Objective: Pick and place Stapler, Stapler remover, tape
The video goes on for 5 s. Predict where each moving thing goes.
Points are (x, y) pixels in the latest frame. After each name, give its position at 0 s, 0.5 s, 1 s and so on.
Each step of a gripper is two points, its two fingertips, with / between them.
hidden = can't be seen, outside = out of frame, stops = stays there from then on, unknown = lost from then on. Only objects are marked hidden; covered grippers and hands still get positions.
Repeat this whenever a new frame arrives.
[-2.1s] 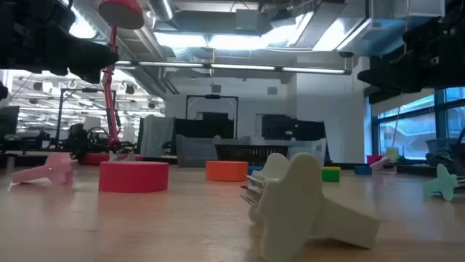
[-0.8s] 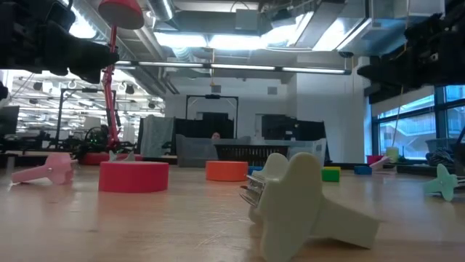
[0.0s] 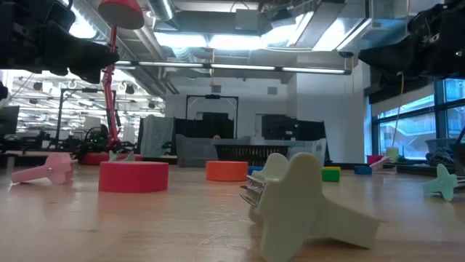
robot's left gripper: (117, 58)/(109, 52) (119, 26)/(111, 19) (122, 33)/(116, 27) (105, 66)/(110, 60) (100, 69)/(106, 63) stops
robot's right gripper: (360, 55)/(358, 57) (360, 48)/(359, 50) (358, 58)/(357, 60) (358, 64)/(357, 66) stops

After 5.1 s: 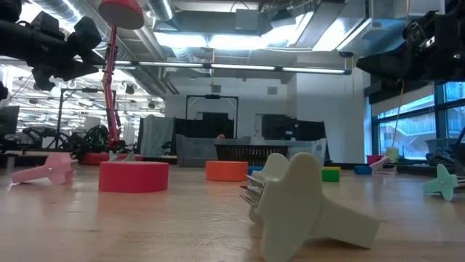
pink staple remover: (383, 164) (383, 164) (383, 164) (383, 164) (383, 164) (383, 164) (383, 164) (385, 165) (385, 164) (386, 162) (357, 145)
robot's left gripper: (100, 69)/(106, 63) (126, 39)/(125, 30) (120, 14)/(114, 6) stops
robot's right gripper: (358, 63)/(357, 65) (358, 86)/(357, 88) (345, 92)/(345, 93) (378, 122)/(377, 121) (385, 147)/(385, 146) (386, 164)/(384, 160) (381, 166)/(380, 162) (381, 159)/(380, 156) (381, 161)/(378, 158) (385, 172)/(382, 167) (357, 146)/(357, 145)

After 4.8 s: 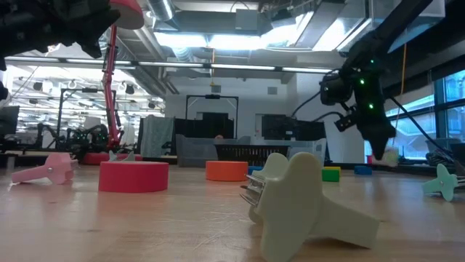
pink staple remover: (386, 159) (315, 125) (280, 133) hidden hidden hidden hidden hidden hidden hidden hidden
robot's left gripper: (120, 14)/(113, 5) (120, 14)/(114, 6) (120, 13)/(114, 5) (121, 15)/(115, 7) (122, 21)/(116, 14) (124, 32)/(118, 24) (122, 39)/(115, 30) (69, 104)/(60, 91) outside outside outside
robot's right gripper: (378, 158)/(377, 157) (311, 121)/(311, 120) (272, 139)/(273, 139) (267, 153)/(269, 150) (277, 115)/(281, 116) (307, 95)/(301, 109) (336, 108)/(324, 126) (333, 108)/(322, 125) (331, 107)/(320, 124) (326, 103)/(315, 120) (326, 103)/(316, 121)

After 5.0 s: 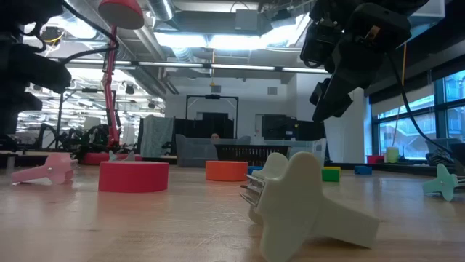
green tape roll: hidden hidden (33, 134) (161, 93) (202, 109) hidden hidden hidden hidden hidden hidden
gray plastic bin: (213, 151) (213, 151) (213, 151) (213, 151) (213, 151) (213, 151) (207, 151) (203, 151) stops
robot's left gripper: outside outside (42, 141)/(39, 141) (187, 85)/(187, 85) (201, 109)/(202, 109) (204, 143)/(205, 143) (192, 157)/(194, 158) (205, 126)/(214, 126) (191, 89)/(190, 76) (150, 63)/(140, 43) (150, 62)/(141, 43)
robot's right gripper: (326, 103)/(316, 121) (326, 103)/(316, 121) (324, 106)/(313, 122) (326, 138)/(323, 140) (321, 137)/(318, 139) (329, 141)/(324, 143) (327, 140)/(323, 142) (327, 140)/(322, 142) (339, 148)/(331, 145) (337, 164)/(323, 157) (339, 178)/(328, 171)

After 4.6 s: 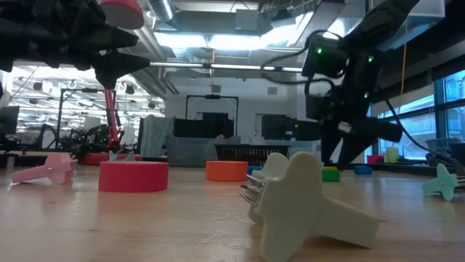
robot's left gripper: (150, 62)/(140, 42) (150, 62)/(141, 43) (150, 63)/(141, 43) (151, 66)/(146, 48) (149, 77)/(144, 59) (149, 77)/(144, 59) (149, 76)/(143, 59) (147, 76)/(138, 57) (128, 132)/(138, 122) (117, 129)/(127, 124) (96, 150)/(109, 147)
robot's right gripper: (339, 171)/(324, 163) (338, 176)/(330, 172) (334, 159)/(332, 158) (270, 112)/(269, 112) (255, 154)/(255, 153) (255, 156)/(255, 153) (256, 119)/(252, 124) (318, 115)/(311, 121) (322, 99)/(317, 107) stops

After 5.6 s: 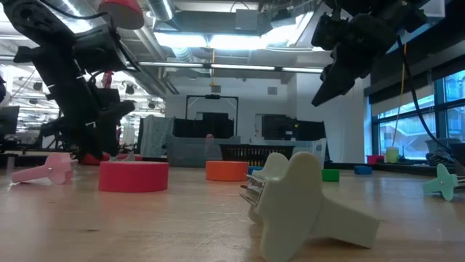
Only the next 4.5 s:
light gray staple remover: (121, 161) (120, 161) (165, 130) (202, 116) (240, 102) (262, 93) (261, 94) (260, 95) (266, 98) (280, 105)
robot's left gripper: (103, 158)/(116, 156) (115, 156)/(115, 155) (164, 121)/(164, 121) (196, 71)/(196, 71) (250, 91)/(250, 91) (259, 85)/(259, 85) (259, 86)/(259, 86) (258, 87)/(258, 87) stops
robot's right gripper: (319, 97)/(314, 105) (319, 97)/(314, 105) (319, 97)/(314, 105) (287, 63)/(281, 73) (279, 78)/(273, 85) (279, 87)/(276, 93) (268, 93)/(267, 98) (267, 94)/(267, 94) (271, 100)/(271, 100) (290, 103)/(290, 103)

